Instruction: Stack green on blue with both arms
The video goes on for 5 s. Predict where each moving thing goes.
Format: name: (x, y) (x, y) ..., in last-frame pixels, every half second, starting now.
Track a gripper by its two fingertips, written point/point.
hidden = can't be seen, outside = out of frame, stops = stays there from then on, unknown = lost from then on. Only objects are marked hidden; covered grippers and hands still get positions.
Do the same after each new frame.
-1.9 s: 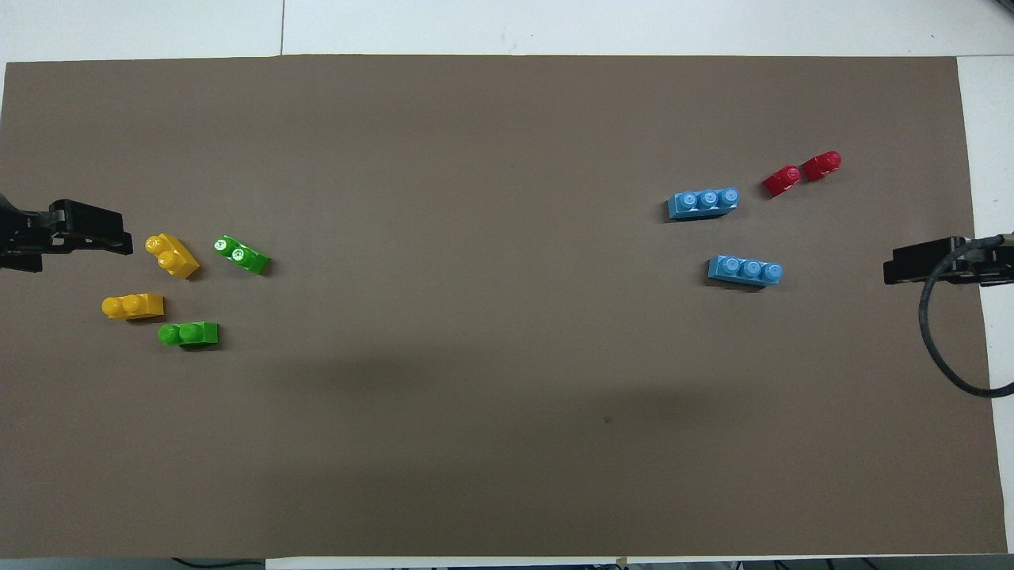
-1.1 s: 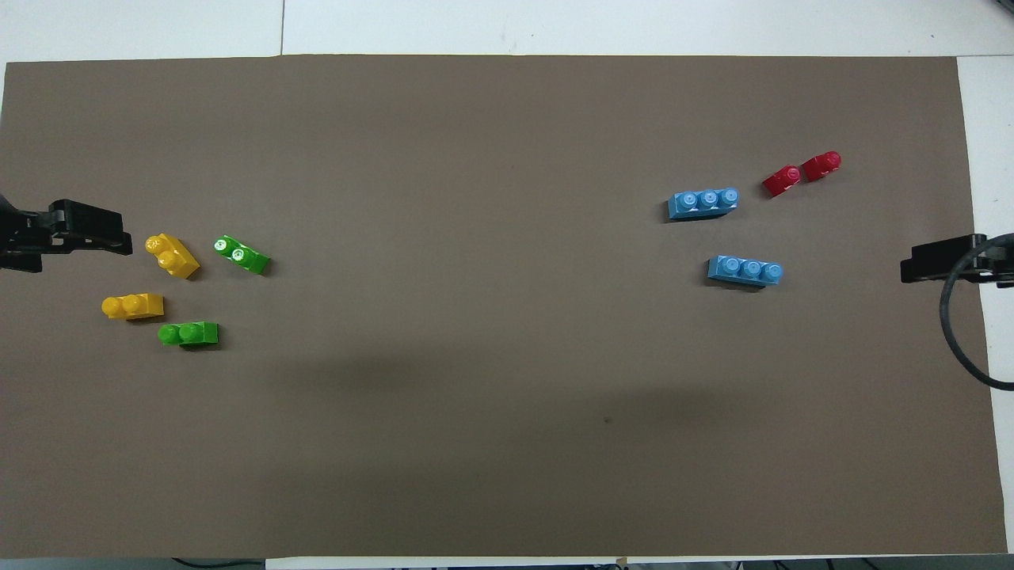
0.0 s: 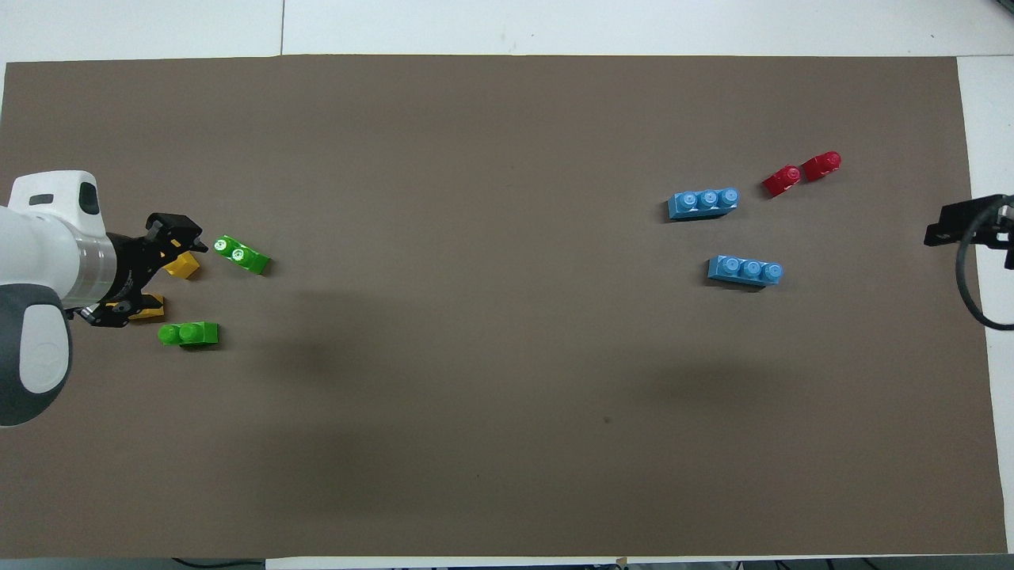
green brick: (241, 253) (241, 253) (241, 253) (241, 253) (241, 253) (241, 253) (240, 253) (246, 245) (273, 232) (329, 230) (372, 234)
robot's left gripper: (198, 244)/(156, 297) (218, 217)/(193, 271) (233, 221)/(209, 272) (239, 230)/(214, 280) (237, 221)/(215, 271) (238, 224)/(218, 269) (236, 237)/(227, 256) (238, 232)/(230, 251) (265, 218)/(257, 238) (316, 217)/(315, 241) (357, 221)/(357, 246)
robot's right gripper: (1008, 257)/(933, 235) (902, 253)/(861, 198) (833, 226)/(814, 166) (769, 208)/(756, 153) (749, 205)/(740, 151) (740, 215)/(733, 163) (736, 225)/(730, 174) (733, 226)/(727, 176) (718, 224)/(711, 173) stops

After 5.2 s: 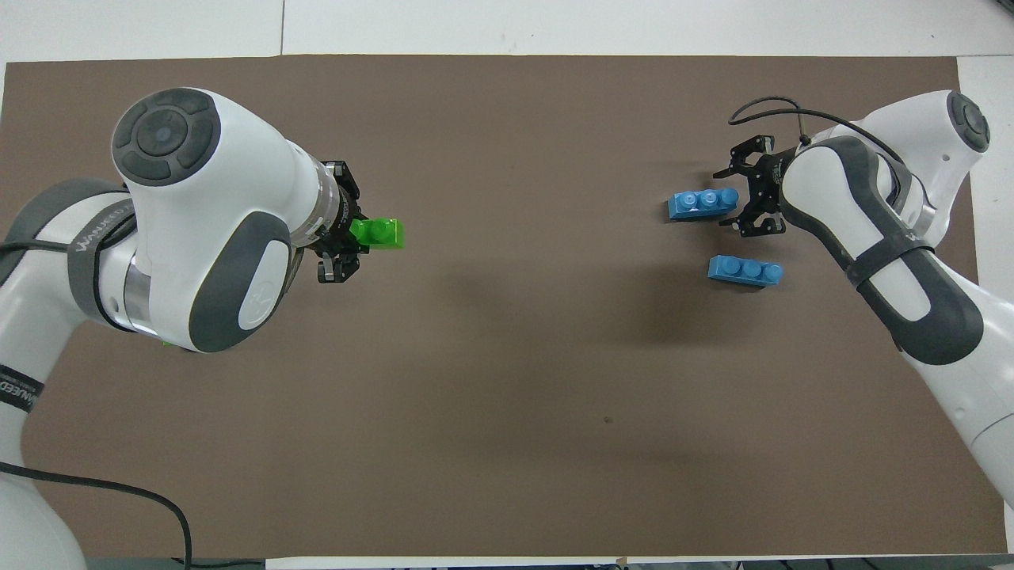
green brick: (375, 233) (381, 236) (382, 236) (380, 237) (381, 236) (406, 240) (447, 246) (473, 244) (491, 253) (507, 269) (507, 269)
blue brick: (702, 204) (703, 207) (697, 194) (629, 190) (550, 223) (526, 244) (514, 255) (510, 263) stops
robot's left gripper: (361, 222)/(361, 247) (366, 225)/(366, 250) (366, 225)/(367, 250) (362, 226)/(362, 251) (359, 227)/(361, 251) (383, 229)/(387, 253) (433, 243)/(437, 267) (462, 241)/(465, 263) (477, 238)/(478, 261) (495, 263)/(495, 284) (494, 258)/(494, 279)
robot's right gripper: (722, 221)/(717, 177) (724, 210)/(719, 191) (718, 202)/(714, 183) (637, 200)/(636, 180) (567, 231)/(566, 210) (551, 255)/(551, 235) (532, 268)/(532, 248) stops

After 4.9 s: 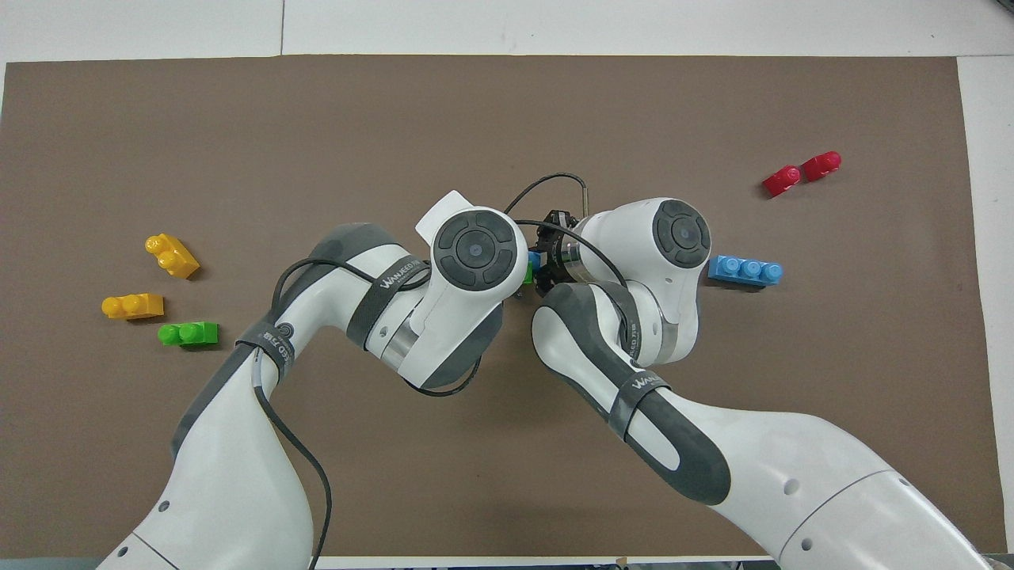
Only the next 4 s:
robot's left gripper: (495, 260)/(495, 281) (490, 249)/(490, 271) (483, 248)/(483, 268) (479, 243)/(477, 284) (438, 216)/(438, 277) (327, 190)/(312, 255) (199, 214)/(142, 263) (150, 241)/(70, 268) (125, 271)/(38, 279)
robot's right gripper: (532, 272)/(532, 252) (531, 272)/(532, 252) (531, 272)/(531, 252) (534, 276)/(535, 249) (541, 289)/(543, 235) (597, 259)/(597, 203) (716, 230)/(687, 176) (816, 204)/(758, 174) (883, 213)/(807, 199)

